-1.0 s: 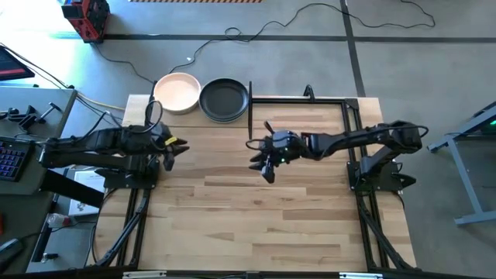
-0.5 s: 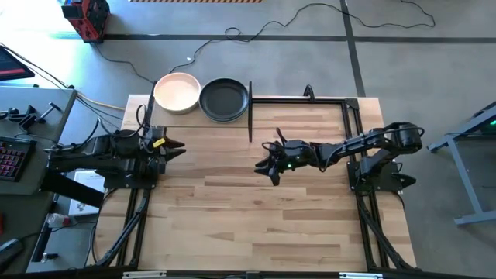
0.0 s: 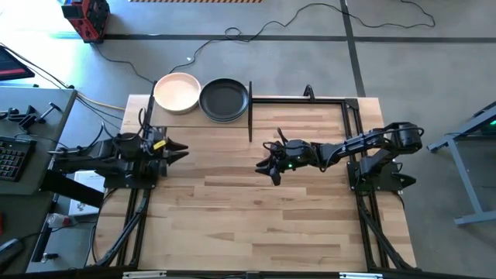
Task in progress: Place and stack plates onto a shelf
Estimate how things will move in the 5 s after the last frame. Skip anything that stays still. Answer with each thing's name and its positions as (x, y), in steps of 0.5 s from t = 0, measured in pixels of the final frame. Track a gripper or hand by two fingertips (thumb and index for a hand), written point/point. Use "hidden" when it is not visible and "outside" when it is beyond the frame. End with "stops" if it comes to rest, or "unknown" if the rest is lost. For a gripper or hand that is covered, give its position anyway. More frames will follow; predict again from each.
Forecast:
wooden slatted shelf: hidden hidden hidden hidden hidden hidden hidden hidden hidden (374, 3) (391, 10)
robot's left gripper: (188, 148)/(189, 153) (193, 151)/(193, 157) (193, 152)/(194, 157) (193, 158)/(192, 164) (194, 152)/(193, 158) (198, 154)/(198, 160) stops
robot's right gripper: (255, 170)/(256, 166) (255, 171)/(257, 167) (262, 166)/(263, 162) (281, 152)/(281, 148) (296, 151)/(295, 147) (298, 164)/(298, 160) (305, 169)/(304, 165) (310, 167)/(309, 163) stops

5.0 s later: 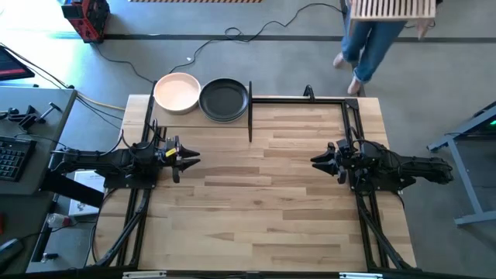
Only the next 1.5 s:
wooden slatted shelf: (391, 10) (357, 13) (345, 17) (377, 16)
hand on the left: outside (2, 271)/(9, 262) (2, 250)/(15, 240) (2, 253)/(13, 244)
hand on the right: (419, 26)/(420, 39) (401, 22)/(395, 36) (371, 39)/(369, 50) (387, 38)/(386, 50)

